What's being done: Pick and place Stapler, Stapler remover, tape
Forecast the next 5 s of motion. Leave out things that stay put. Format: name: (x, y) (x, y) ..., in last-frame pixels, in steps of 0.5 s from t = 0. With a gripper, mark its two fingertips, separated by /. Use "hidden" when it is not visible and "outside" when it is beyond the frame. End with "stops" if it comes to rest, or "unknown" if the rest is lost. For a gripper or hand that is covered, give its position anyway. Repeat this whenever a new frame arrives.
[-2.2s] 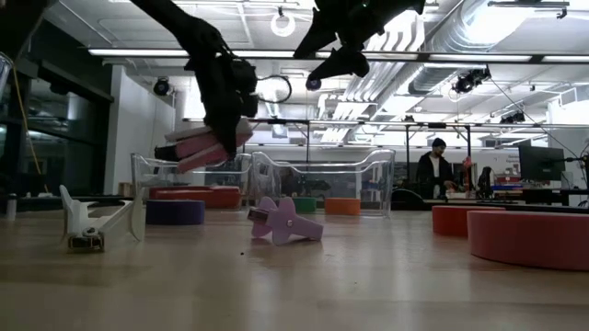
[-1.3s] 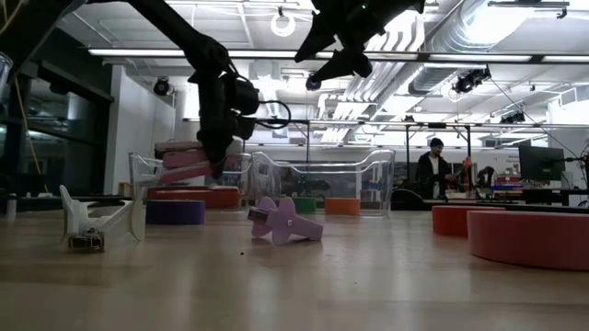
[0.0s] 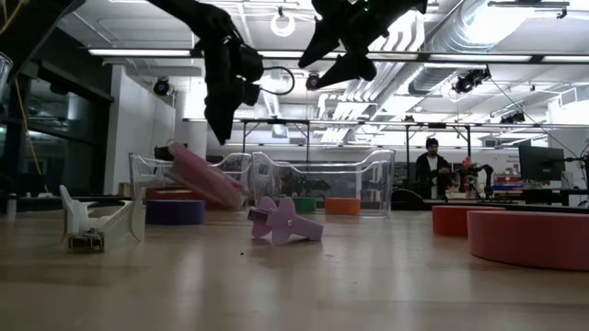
robot's left gripper: (222, 142)/(227, 137) (218, 115)/(226, 103) (224, 110)/(233, 97) (231, 103)/(240, 88) (203, 97)/(209, 83) (146, 128)/(163, 116) (147, 175)/(171, 171) (148, 204)/(167, 207) (161, 205)/(171, 206) (159, 216)/(169, 217) (156, 217)/(161, 217)
robot's right gripper: (300, 66)/(316, 85) (306, 74)/(322, 91) (323, 75)/(338, 91) (349, 88)/(357, 97) (367, 81)/(370, 96) (390, 75)/(397, 92) stops

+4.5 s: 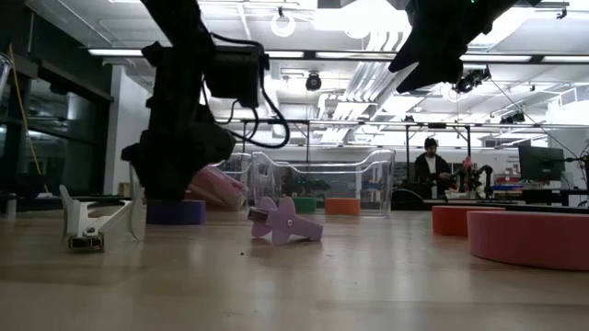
purple tape roll: (175, 212) (173, 208) (202, 180) (294, 82) (341, 17) (350, 7) (355, 0) (357, 2) (360, 8) (364, 14) (349, 70)
robot's left gripper: (159, 216)/(169, 217) (156, 217)/(161, 217) (191, 193)/(194, 192) (287, 91)/(289, 90) (336, 25)/(338, 23) (347, 5)/(349, 4) outside outside outside (340, 4)/outside (279, 7)/(294, 3)
robot's right gripper: (389, 72)/(396, 91) (389, 72)/(396, 91) (389, 64)/(393, 87) (376, 24)/(371, 53) outside/(357, 22) outside outside outside outside outside (339, 72)/(340, 75)

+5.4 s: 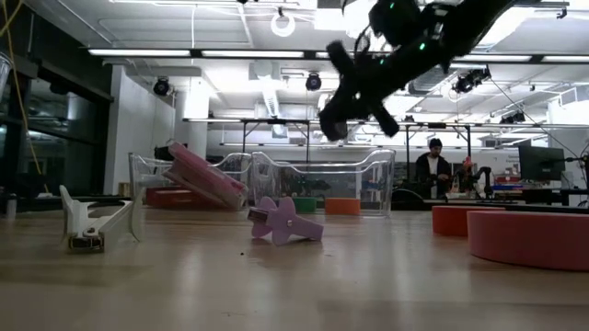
purple tape roll: (333, 125) (336, 153) (331, 143) (338, 157) (335, 173) (332, 186) (332, 191) stops
green tape roll: (301, 205) (312, 205) stops
orange tape roll: (342, 207) (352, 207) stops
robot's left gripper: (246, 1)/outside (231, 2)/outside (230, 3)/(239, 1) (225, 7)/(233, 6) (222, 10)/(229, 8) (222, 11)/(229, 9) (220, 13)/(225, 11) (211, 5)/(216, 2) outside outside outside
robot's right gripper: (320, 116)/(322, 119) (322, 153)/(325, 155) (317, 138)/(319, 141) (324, 155)/(327, 157) (323, 181)/(328, 183) (319, 181)/(326, 183) (312, 178)/(330, 185) (306, 174)/(325, 183) (308, 154)/(325, 163) (311, 110)/(328, 122) (326, 100)/(345, 113)

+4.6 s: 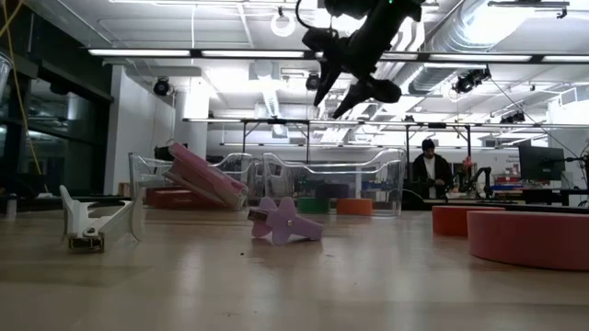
red tape roll: (468, 222) (468, 222) (468, 222) (468, 222) (468, 222) (472, 219) (466, 210) (416, 174) (345, 109) (341, 126) (353, 157)
robot's right gripper: (315, 106)/(332, 117) (335, 101)/(355, 114) (390, 114)/(417, 120) (457, 173)/(493, 175) (475, 220)/(516, 225) (486, 226)/(512, 229) (487, 225)/(494, 226) (434, 184)/(440, 186) (354, 122)/(357, 125) (350, 131)/(353, 132) (363, 160)/(367, 161)

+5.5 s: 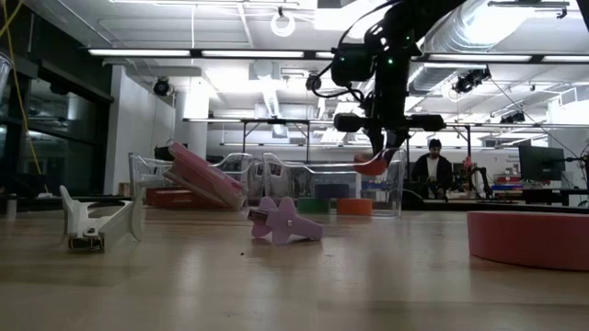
red tape roll: (370, 165) (370, 165) (370, 166) (375, 187) (379, 204) stops
robot's right gripper: (381, 166)/(384, 166) (382, 168)/(387, 168) (379, 169)/(385, 169) (377, 169)/(387, 169) (375, 169)/(388, 169) (364, 148)/(377, 150) (351, 130)/(364, 135) (366, 116)/(380, 124) (434, 87)/(425, 100) (537, 137)/(485, 153) (524, 213)/(471, 212)

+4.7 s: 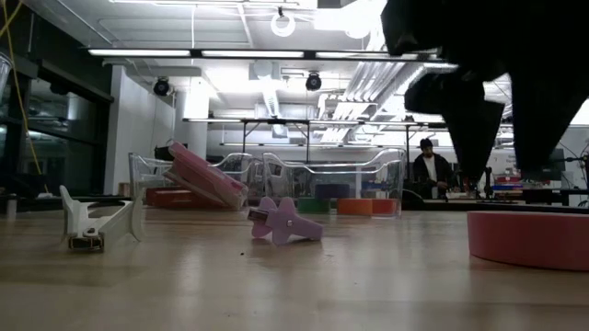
pink tape roll: (541, 240) (541, 240) (541, 240) (482, 221) (383, 190) (300, 158) (297, 143) (318, 158) (311, 163) (309, 168) (306, 184)
robot's right gripper: (533, 170)/(478, 179) (519, 226)/(466, 222) (528, 246)/(484, 241) (492, 245)/(485, 244) (401, 230)/(401, 230) (296, 162)/(299, 163) (304, 147)/(307, 148) (331, 164)/(335, 164) (320, 169)/(323, 170) (316, 170)/(321, 172) (308, 168)/(323, 174)

